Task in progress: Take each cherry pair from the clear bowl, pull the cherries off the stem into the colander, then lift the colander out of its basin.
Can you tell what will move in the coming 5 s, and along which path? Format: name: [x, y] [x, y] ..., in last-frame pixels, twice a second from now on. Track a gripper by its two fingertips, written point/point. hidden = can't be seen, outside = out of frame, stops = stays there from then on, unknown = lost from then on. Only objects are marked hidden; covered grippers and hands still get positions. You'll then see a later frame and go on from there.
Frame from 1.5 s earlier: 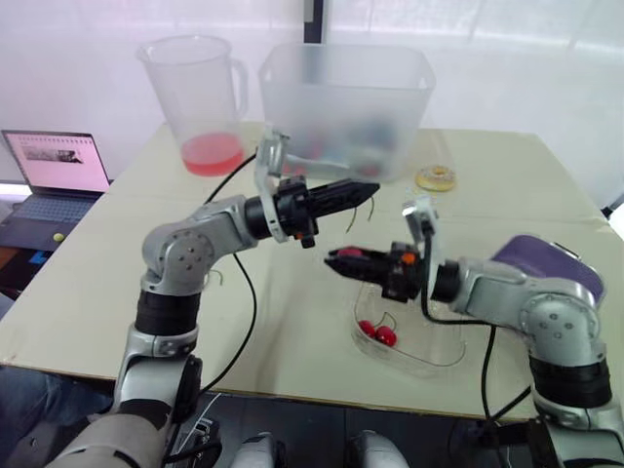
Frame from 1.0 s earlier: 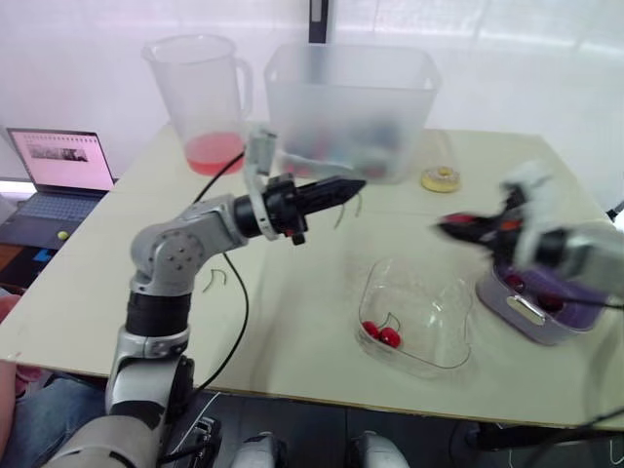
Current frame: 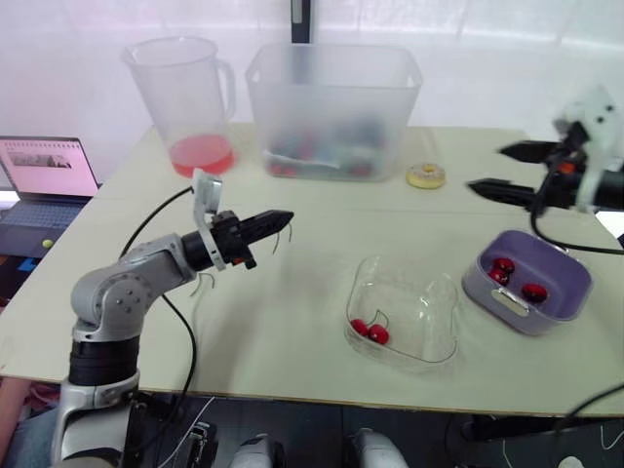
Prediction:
red cherry: [503, 266] hidden hidden hidden hidden hidden hidden [509, 273] hidden hidden [514, 274]
red cherry: [378, 333] [378, 333] [378, 333] [378, 333] [383, 328] [388, 323] [395, 309] [401, 307] stops
red cherry: [358, 328] [358, 328] [358, 328] [358, 328] [362, 325] [367, 321] [374, 313] [382, 310] stops
green forked cherry stem: [283, 232] [256, 249] [229, 265] [202, 282] hidden hidden hidden [204, 281] stops
green forked cherry stem: [378, 318] [378, 318] [378, 318] [378, 318] [380, 312] [383, 306] [389, 292] [396, 292] stops
purple colander: [528, 280] [528, 280] [528, 280] [528, 280] [530, 280] [532, 281] [533, 282] [535, 283] [537, 283] stops
left gripper: [293, 213]/[293, 215] [282, 214]/[288, 226] [271, 216]/[282, 237] [260, 217]/[276, 248] [271, 234]/[286, 268] [272, 240]/[287, 275] [274, 244]/[289, 280] [283, 244]/[298, 280] [289, 240]/[303, 275] stops
right gripper: [497, 150]/[465, 184] [465, 185]/[443, 224] [434, 220]/[421, 264] [402, 255]/[399, 303] [397, 273]/[398, 313] [390, 290]/[394, 322] [386, 298]/[396, 321] [380, 278]/[404, 316] [382, 294]/[385, 312] [388, 300]/[380, 318] [393, 296]/[386, 325]

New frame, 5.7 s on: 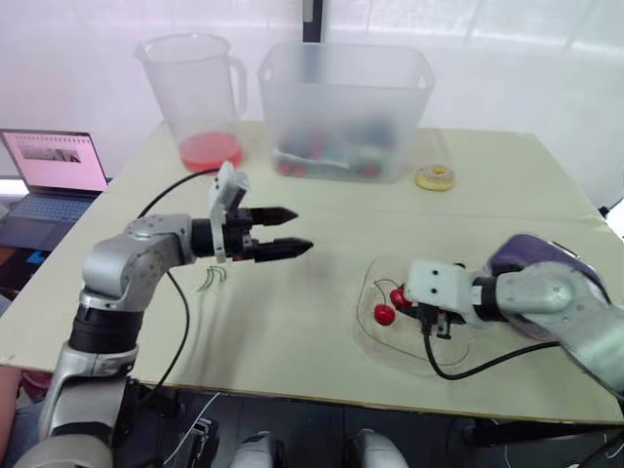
red cherry: [401, 298] [370, 206] [359, 188] [357, 188] [351, 191] [339, 209] [351, 230] [353, 229] [375, 271] [423, 265] [539, 266]
red cherry: [384, 314] [350, 223] [337, 206] [337, 208] [331, 212] [316, 228] [325, 248] [329, 240] [328, 244] stops
green forked cherry stem: [385, 290] [355, 193] [348, 175] [349, 176] [343, 180] [331, 194] [341, 214] [345, 212] [340, 216] stops
left gripper: [298, 214]/[314, 244] [351, 143]/[359, 144] [357, 154]/[371, 156] [360, 155]/[364, 158] [353, 156]/[355, 159] [344, 175]/[346, 178] [357, 197]/[359, 200] stops
right gripper: [400, 288]/[399, 310] [368, 193]/[363, 218] [359, 175]/[350, 201] [358, 175]/[348, 201] [383, 181]/[361, 229] [390, 208]/[376, 239] [345, 214]/[335, 234] [348, 218]/[334, 234] [367, 263]/[357, 276] [415, 257]/[405, 268] [532, 261]/[522, 270]

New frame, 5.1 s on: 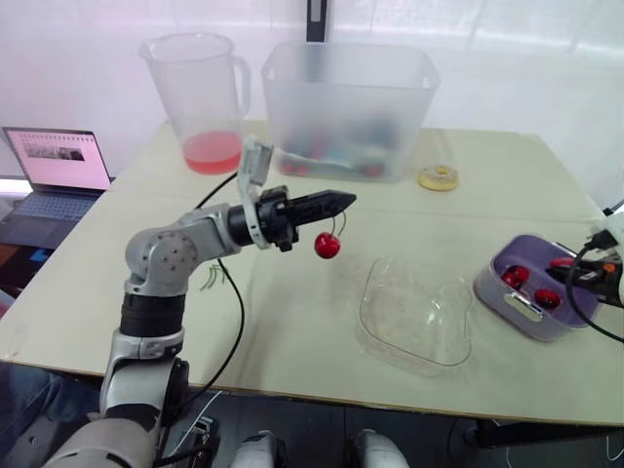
red cherry: [563, 266] hidden hidden hidden hidden hidden hidden [556, 286] [559, 287] stops
red cherry: [328, 246] [336, 241] [345, 236] [347, 233] [358, 232] [419, 232] [479, 231] [539, 254] [539, 289] [543, 285] [542, 284]
red cherry: [547, 298] hidden hidden hidden hidden hidden hidden [550, 306] [557, 310] stops
green forked cherry stem: [338, 215] [347, 211] [355, 206] [359, 204] [356, 204] [342, 206] [327, 208] [308, 216] [295, 233] [270, 244] [213, 273]
left gripper: [355, 196]/[357, 199] [363, 189]/[365, 192] [372, 181]/[374, 184] [376, 178]/[378, 181] [374, 179]/[375, 182] [360, 180]/[361, 183] [346, 181]/[347, 184] [324, 191]/[326, 194] [312, 210]/[314, 213] [286, 222]/[288, 225] [222, 244]/[225, 246]
right gripper: [556, 262]/[545, 270] [481, 252]/[468, 265] [406, 242]/[391, 260] [360, 232]/[347, 246] [351, 223]/[342, 231] [411, 224]/[401, 232] [471, 224]/[461, 232] [538, 244]/[524, 254] [537, 238]/[522, 259] [477, 176]/[487, 216] [417, 190]/[425, 238]

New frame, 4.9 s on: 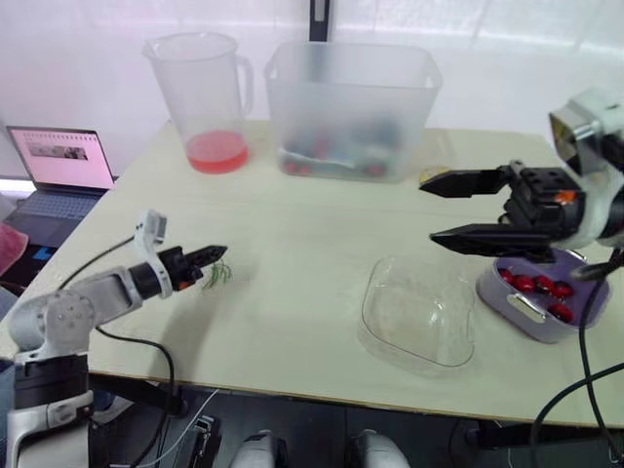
red cherry: [523, 283] [522, 285] [524, 286] hidden [515, 285] [519, 285] [522, 281] [534, 267] [546, 254] hidden hidden
red cherry: [543, 285] [539, 283] hidden hidden [532, 284] [535, 285] hidden [551, 266] [570, 254] [577, 257] hidden
red cherry: [505, 277] [505, 277] hidden [499, 274] [498, 274] [502, 275] [506, 271] [518, 257] [528, 243] hidden hidden
green forked cherry stem: [215, 270] [207, 284] stops
purple colander: [543, 287] [543, 287] [543, 287] [540, 285] [539, 284] [543, 284] [548, 277] [557, 262] [569, 251] [579, 251] [561, 239]
left gripper: [226, 247]/[228, 249] [208, 235]/[215, 238] [274, 234]/[278, 266] [317, 233]/[316, 279] [320, 223]/[323, 268] [309, 220]/[316, 265] [307, 219]/[316, 263] [313, 221]/[321, 264] [318, 218]/[325, 261] [319, 216]/[325, 259] [313, 218]/[321, 259]
right gripper: [418, 187]/[429, 236] [409, 201]/[410, 248] [470, 222]/[461, 265] [543, 258]/[517, 296] [562, 283]/[530, 313] [525, 289]/[509, 314] [525, 293]/[516, 306] [536, 283]/[526, 295] [551, 271]/[540, 280] [557, 265]/[547, 271] [541, 253]/[531, 260]

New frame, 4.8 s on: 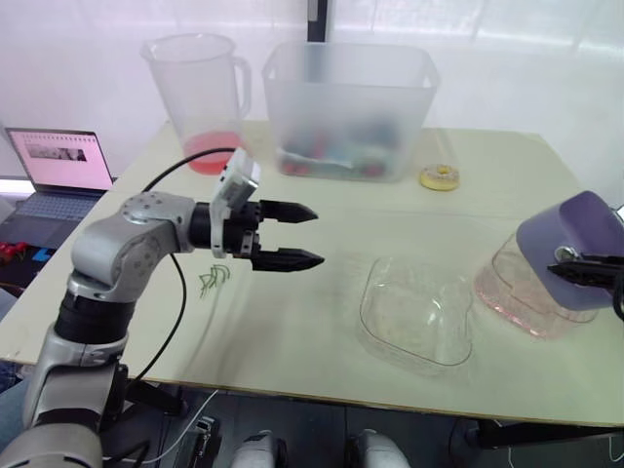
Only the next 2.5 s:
red cherry: hidden hidden [485, 202] [466, 212] [443, 225] [419, 238]
red cherry: hidden hidden [494, 199] [473, 207] [447, 217] [420, 227]
red cherry: hidden hidden [477, 208] [457, 217] [432, 229] [407, 241]
purple colander: [580, 250] [533, 224] [486, 198] [459, 202] [437, 212] [414, 223]
left gripper: [319, 216]/[325, 259] [306, 219]/[316, 259] [292, 222]/[308, 258] [276, 222]/[296, 256] [260, 222]/[282, 254] [243, 221]/[269, 252]
right gripper: [557, 261]/[546, 267] [519, 241]/[508, 250] [480, 221]/[471, 233] [480, 207]/[468, 225] [489, 195]/[474, 219] [497, 182]/[481, 213]

